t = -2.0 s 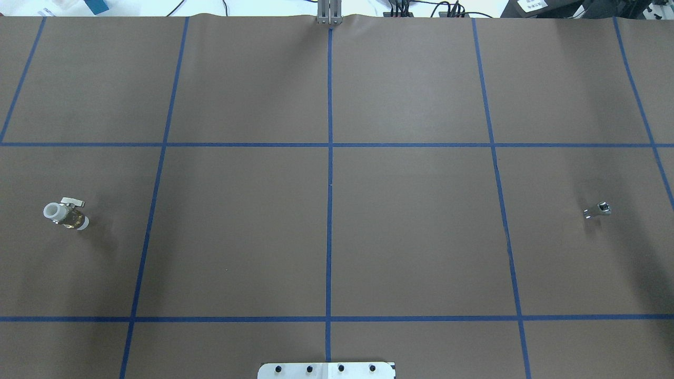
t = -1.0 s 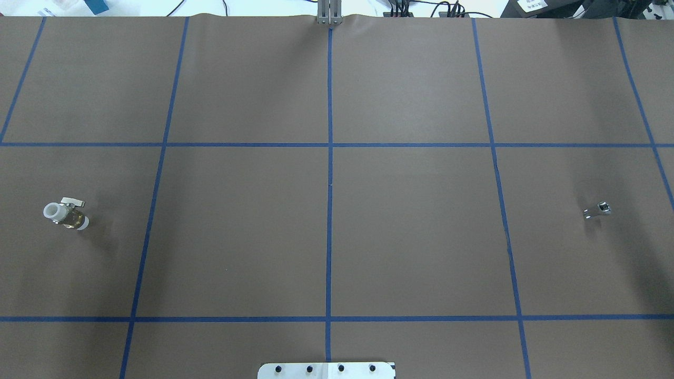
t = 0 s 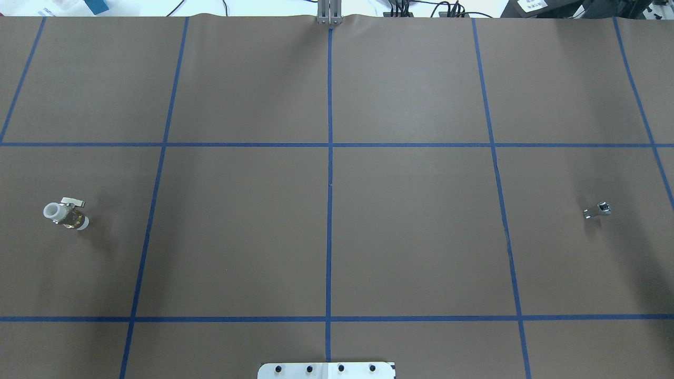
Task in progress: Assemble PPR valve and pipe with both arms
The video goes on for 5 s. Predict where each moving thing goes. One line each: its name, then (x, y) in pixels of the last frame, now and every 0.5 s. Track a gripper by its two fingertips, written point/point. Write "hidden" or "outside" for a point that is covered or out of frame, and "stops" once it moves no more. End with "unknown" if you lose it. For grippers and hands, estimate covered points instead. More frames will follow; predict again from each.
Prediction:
white and brass PPR valve: (66, 216) (66, 216) (66, 216) (66, 216) (66, 216) (66, 216) (66, 216) (67, 216) (68, 215) (86, 200) (146, 174)
robot's left gripper: outside outside outside outside/(12, 181) (24, 195)/(64, 196) (37, 202)/(76, 204) (40, 207)/(76, 209) (42, 210)/(74, 212) (51, 211)/(69, 212) (59, 200)/(78, 201) (130, 166)/(150, 167)

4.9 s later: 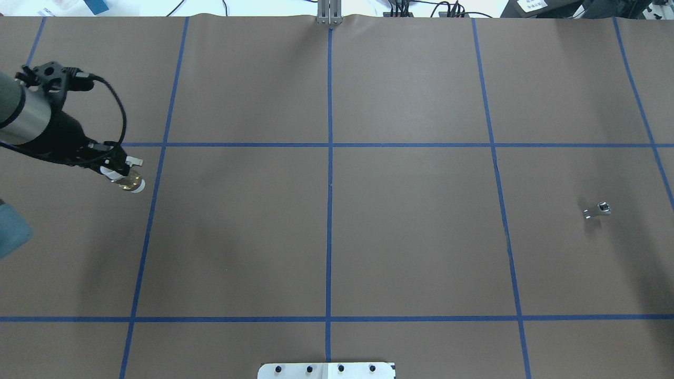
white and brass PPR valve: (123, 176) (232, 167) (308, 162) (328, 162) (332, 167) (330, 170) stops
robot's left gripper: (107, 171)/(127, 172) (228, 163)/(249, 163) (309, 152)/(328, 152) (323, 155)/(341, 155) (323, 161)/(342, 162) (321, 163)/(339, 164) (321, 165)/(339, 165) (320, 165)/(338, 166) (320, 166)/(339, 167) (313, 164)/(345, 165) (264, 162)/(307, 162)

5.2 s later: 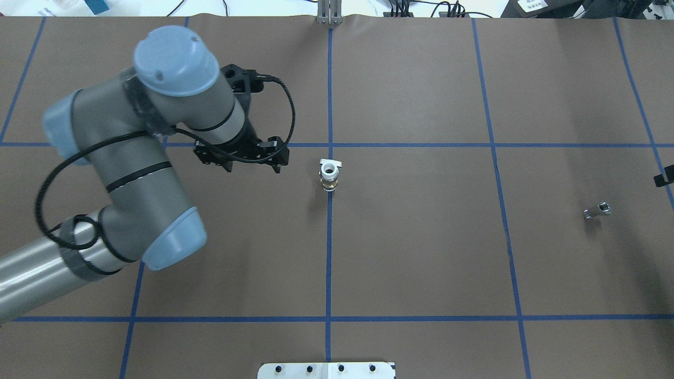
small chrome pipe fitting: (597, 211) (597, 211) (597, 211) (597, 211) (597, 211) (597, 211) (597, 211) (566, 190) (524, 162) (429, 141) (358, 148)
robot's left gripper: (236, 166)/(279, 167) (182, 172)/(226, 176) (179, 172)/(223, 177) (178, 170)/(222, 176) (177, 170)/(221, 175) (177, 170)/(221, 175) (177, 170)/(221, 175) (177, 170)/(221, 175) (169, 163)/(214, 169) (136, 158)/(180, 167) (111, 155)/(155, 166)
robot's right gripper: (657, 183)/outside (610, 194)/(648, 192) (595, 204)/(632, 202) (584, 204)/(617, 202) (584, 206)/(611, 204) (586, 207)/(610, 206) (587, 208)/(608, 206) (587, 205)/(598, 204) (528, 162)/(539, 163) (426, 135)/(438, 138) (349, 146)/(361, 150)

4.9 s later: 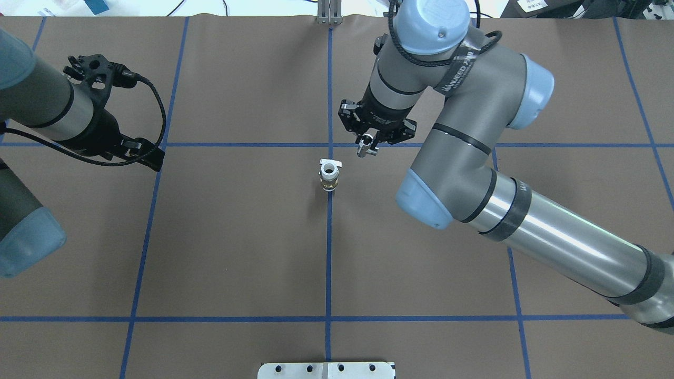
small chrome pipe fitting: (365, 145) (335, 158) (326, 161) stops
robot's left gripper: (114, 155)/(158, 166) (98, 153)/(143, 165) stops
robot's right gripper: (359, 141)/(372, 145) (329, 156)/(341, 160) (318, 157)/(331, 160) (317, 156)/(330, 159) (321, 157)/(333, 161) (322, 156)/(334, 159) (322, 156)/(334, 159) (323, 158)/(335, 161) stops

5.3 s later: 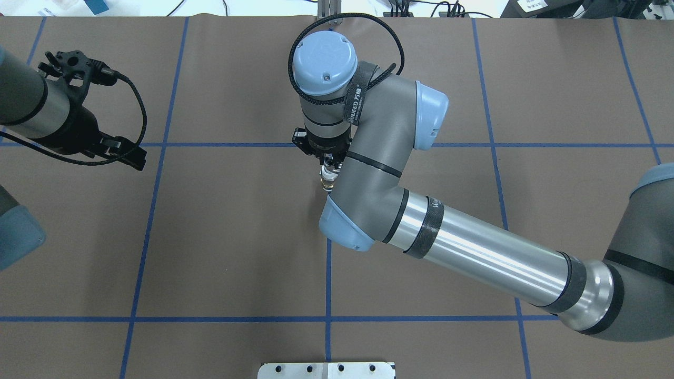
robot's left gripper: (96, 152)/(141, 165) (96, 152)/(140, 165) (95, 154)/(140, 166) (95, 155)/(140, 167) (83, 155)/(129, 167) outside/(44, 161) outside outside outside stops
robot's right gripper: (325, 162)/(336, 164) (323, 161)/(339, 165) (316, 158)/(343, 165) (315, 146)/(352, 156) (401, 149)/(445, 157) (527, 149)/(573, 148) (654, 137)/outside outside outside outside outside

